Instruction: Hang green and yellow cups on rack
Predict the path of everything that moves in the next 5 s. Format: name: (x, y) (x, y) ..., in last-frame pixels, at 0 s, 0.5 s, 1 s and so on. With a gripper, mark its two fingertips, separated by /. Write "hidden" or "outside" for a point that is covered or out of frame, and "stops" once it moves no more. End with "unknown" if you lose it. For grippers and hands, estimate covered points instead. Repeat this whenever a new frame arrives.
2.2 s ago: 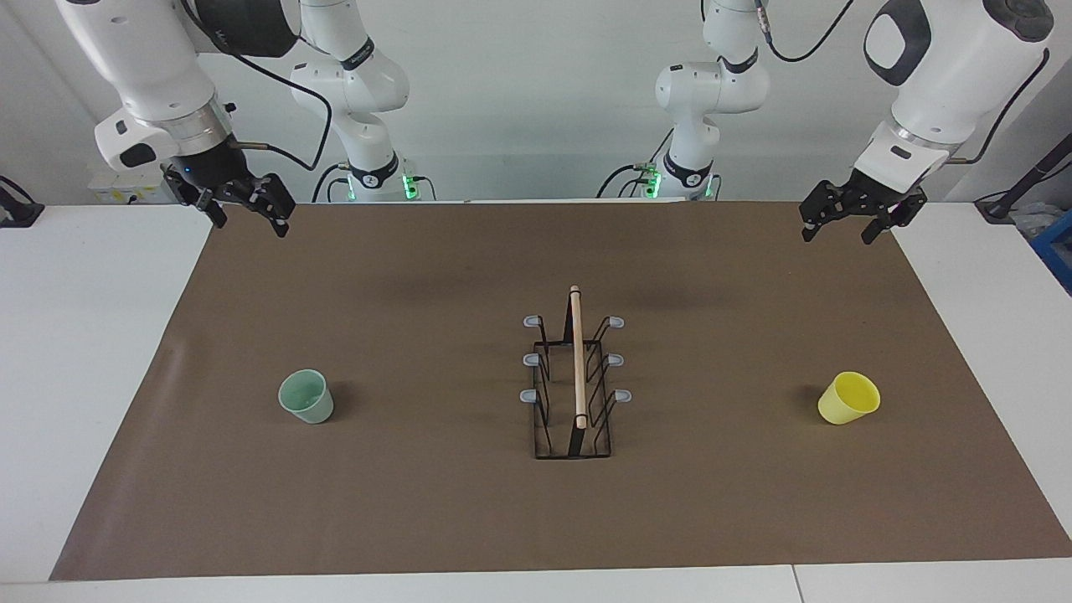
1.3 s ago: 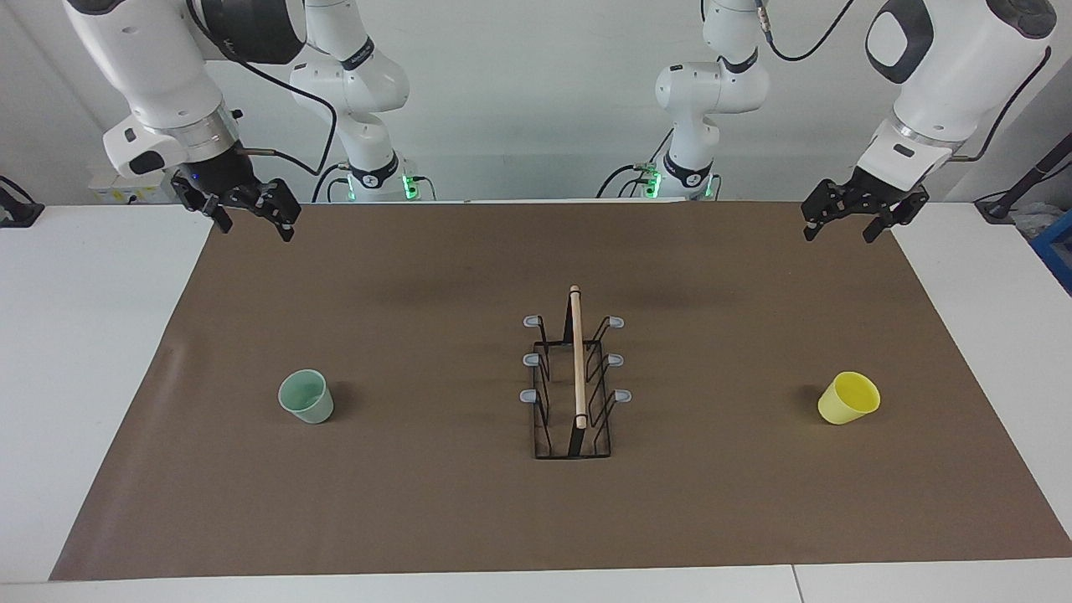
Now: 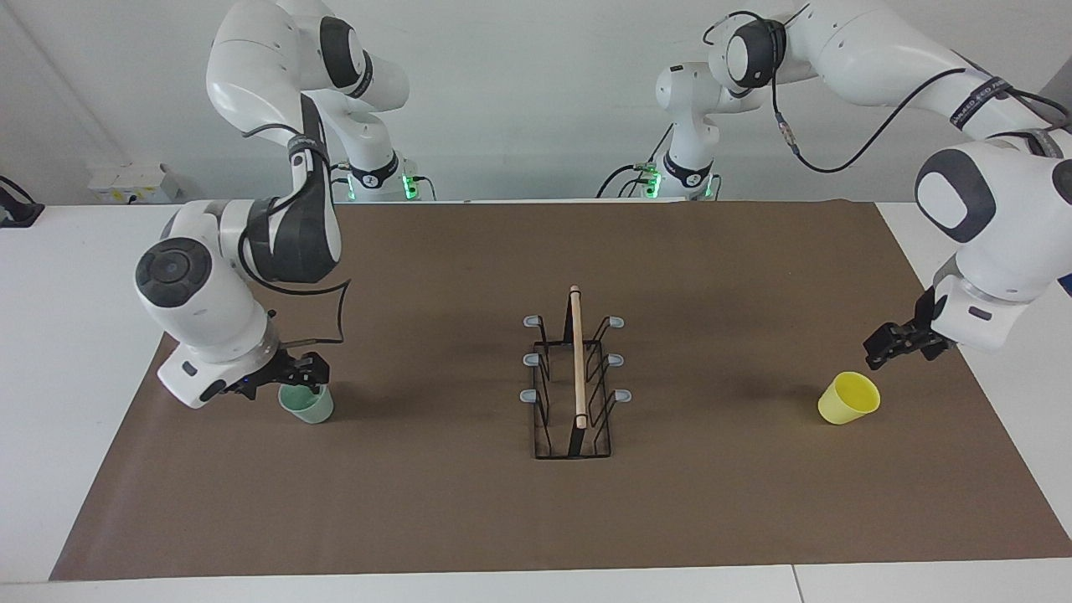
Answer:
green cup: (305, 395) hidden hidden (305, 395) (304, 396) (303, 398) (319, 392) (337, 379) (373, 352) (414, 318) (458, 276)
yellow cup: (849, 397) (849, 397) (849, 397) (849, 397) (849, 397) (849, 397) (847, 401) (849, 405) (870, 394) (884, 373) (846, 322)
robot's left gripper: (875, 369)/(926, 359) (908, 410)/(939, 384) (910, 429)/(905, 390) (901, 429)/(877, 386) (872, 416)/(842, 376) (869, 419)/(831, 382) (863, 433)/(821, 398) (852, 432)/(821, 406) (891, 424)/(854, 396) (896, 385)/(863, 359) (833, 347)/(817, 324)
robot's right gripper: (255, 395)/(314, 389) (294, 414)/(339, 381) (322, 427)/(338, 383) (324, 420)/(321, 378) (314, 424)/(308, 383) (304, 423)/(302, 394) (313, 416)/(321, 389) (330, 393)/(352, 368) (374, 362)/(404, 336) (421, 315)/(452, 286) (457, 303)/(485, 268)

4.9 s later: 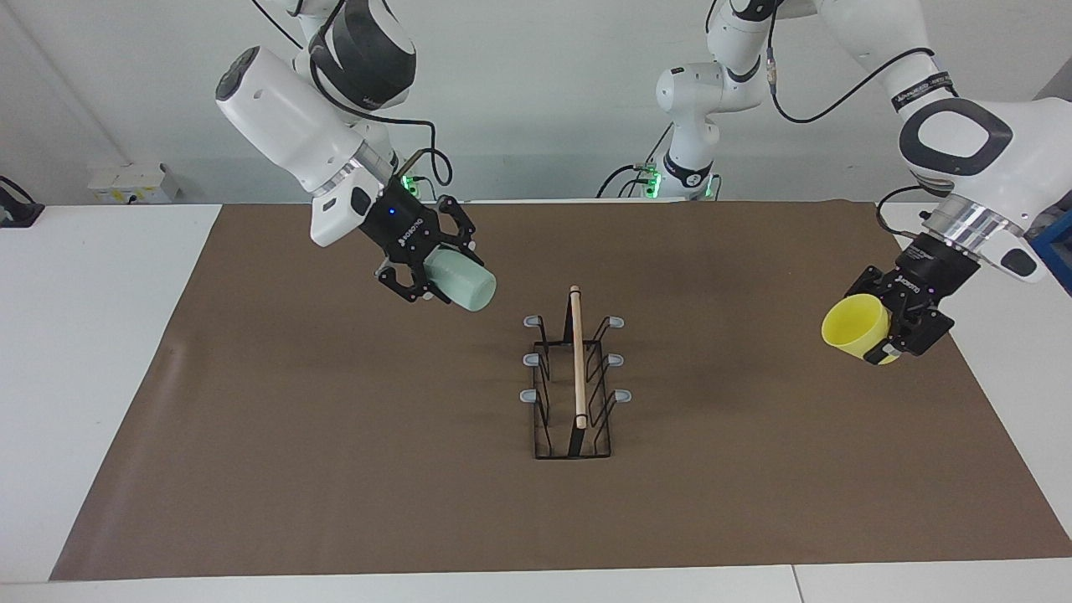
green cup: (457, 278) (455, 268) (455, 268) (488, 280) (512, 290) (531, 301) (533, 316) (536, 327) stops
yellow cup: (861, 328) (765, 299) (710, 303) (679, 310) (656, 317) (630, 317) (619, 321) (608, 332) stops
robot's left gripper: (846, 352)/(827, 328) (753, 327)/(755, 310) (694, 328)/(710, 314) (666, 334)/(691, 320) (637, 337)/(665, 325) (617, 342)/(645, 328) (611, 342)/(638, 329) (596, 340)/(637, 321) (606, 341)/(650, 322) (618, 340)/(664, 325) (665, 322)/(716, 314)
robot's right gripper: (454, 303)/(482, 268) (446, 294)/(469, 256) (452, 293)/(472, 256) (490, 305)/(509, 269) (522, 315)/(540, 280) (532, 324)/(550, 290) (533, 337)/(551, 305) (534, 349)/(553, 318) (525, 353)/(551, 310) (469, 355)/(504, 318) (378, 379)/(414, 347)

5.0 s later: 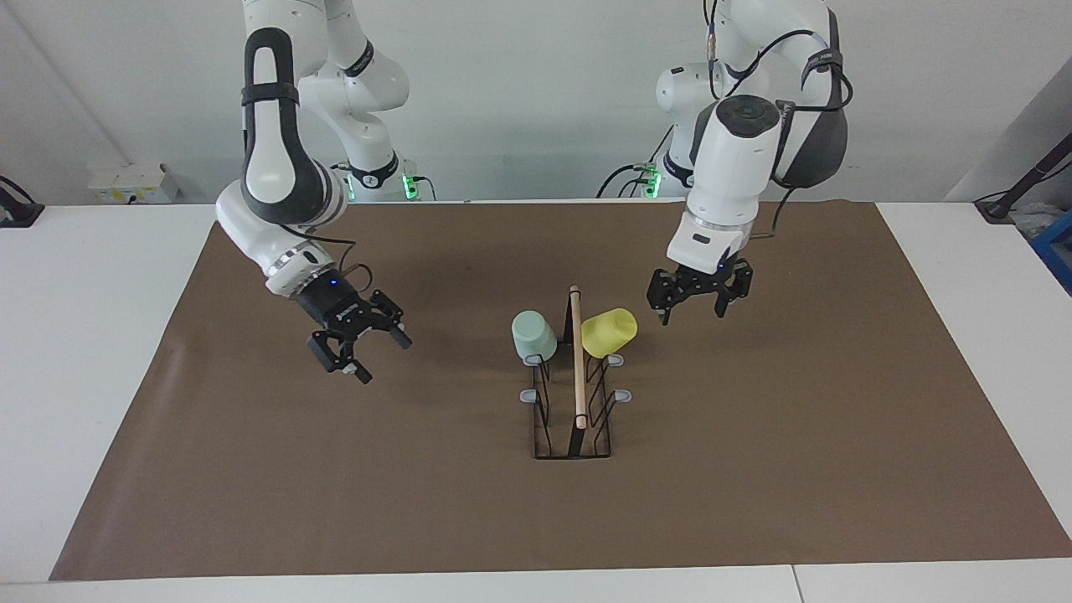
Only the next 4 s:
robot's left gripper: (665, 322)/(716, 314) (737, 298)/(790, 297) (800, 265)/(856, 268) (818, 231)/(878, 235) (819, 224)/(877, 227) stops
robot's right gripper: (378, 379)/(414, 347) (307, 393)/(343, 363) (294, 396)/(327, 364) (290, 386)/(328, 354) (300, 328)/(358, 316) (263, 252)/(326, 248) (224, 230)/(284, 230) (238, 240)/(297, 241) (236, 237)/(296, 238)

